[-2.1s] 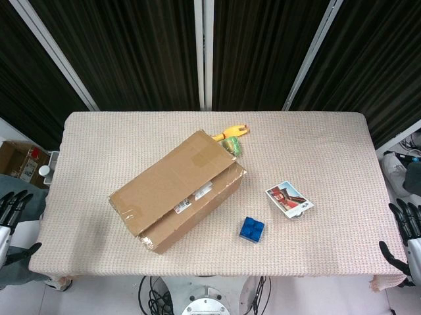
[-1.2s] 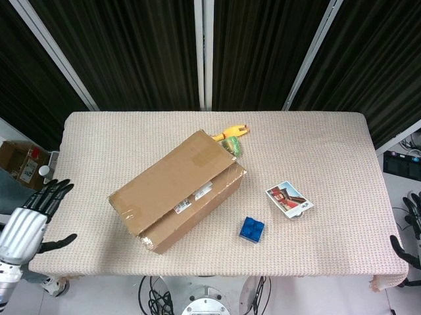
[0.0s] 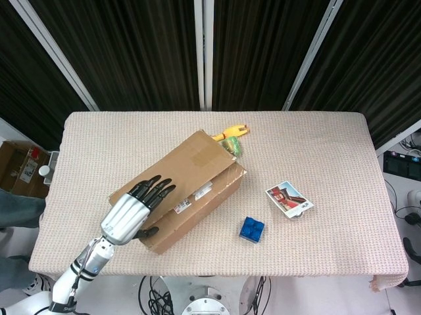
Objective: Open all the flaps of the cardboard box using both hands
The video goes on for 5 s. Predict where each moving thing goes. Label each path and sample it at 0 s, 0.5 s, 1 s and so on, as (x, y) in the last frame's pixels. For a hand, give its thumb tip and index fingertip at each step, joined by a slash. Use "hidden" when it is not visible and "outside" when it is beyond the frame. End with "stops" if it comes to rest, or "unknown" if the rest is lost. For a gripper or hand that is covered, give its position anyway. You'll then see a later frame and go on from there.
left robot hand: (158, 229)/(175, 186) (145, 207)/(157, 171) (117, 174)/(124, 139) (101, 162)/(107, 127) (80, 195)/(71, 149) (39, 237)/(25, 187) (21, 253)/(3, 203) (20, 253)/(2, 203) (19, 251)/(1, 202) (21, 250)/(4, 200) (29, 248)/(12, 198)
right robot hand: (405, 238)/(420, 200) (402, 235)/(416, 198) (396, 234)/(407, 197) (393, 236)/(404, 199) (354, 222)/(351, 187) (285, 192)/(265, 164) (214, 173)/(192, 152) (175, 175)/(160, 160) (173, 176)/(160, 166) (178, 176)/(164, 166) (198, 175)/(180, 164)

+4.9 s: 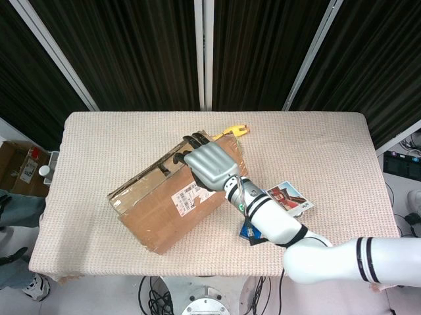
brown cardboard box: (178, 191) (178, 191) (182, 197) (182, 197) (182, 197) (182, 197) (186, 194) stops
left robot hand: (27, 248)/(10, 198) (35, 246)/(21, 195) (37, 245)/(23, 194) (34, 247)/(19, 196) (28, 248)/(11, 197) (26, 248)/(8, 198) (26, 248)/(7, 198) (29, 248)/(13, 197) (33, 247)/(19, 195) (36, 246)/(23, 194) (70, 237)/(65, 190)
right robot hand: (192, 172)/(175, 161) (222, 186)/(199, 175) (236, 206)/(217, 195) (208, 210)/(187, 198) (187, 206)/(174, 194) (186, 205)/(174, 194) (189, 196)/(176, 183) (206, 178)/(191, 155) (239, 159)/(219, 130) (268, 148)/(249, 116) (305, 150)/(287, 119)

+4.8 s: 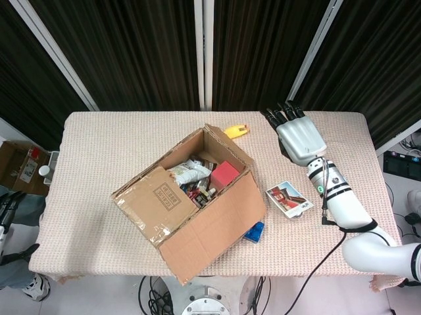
left robot hand: (38, 245)/(25, 194) (118, 225)/(126, 185) (172, 209)/(191, 179) (178, 202)/(197, 180) (173, 202)/(192, 182) (168, 202)/(188, 181) (152, 201)/(179, 173) (127, 202)/(158, 166) (95, 208)/(126, 169) (74, 215)/(103, 174) (66, 227)/(77, 179)
right robot hand: (280, 142)/(262, 113) (342, 163)/(324, 128) (390, 178)/(372, 139) (403, 180)/(386, 140) (397, 177)/(379, 138) (394, 175)/(375, 136) (390, 176)/(370, 137) (383, 178)/(362, 139) (374, 181)/(351, 143) (374, 185)/(351, 148) (383, 207)/(368, 170)

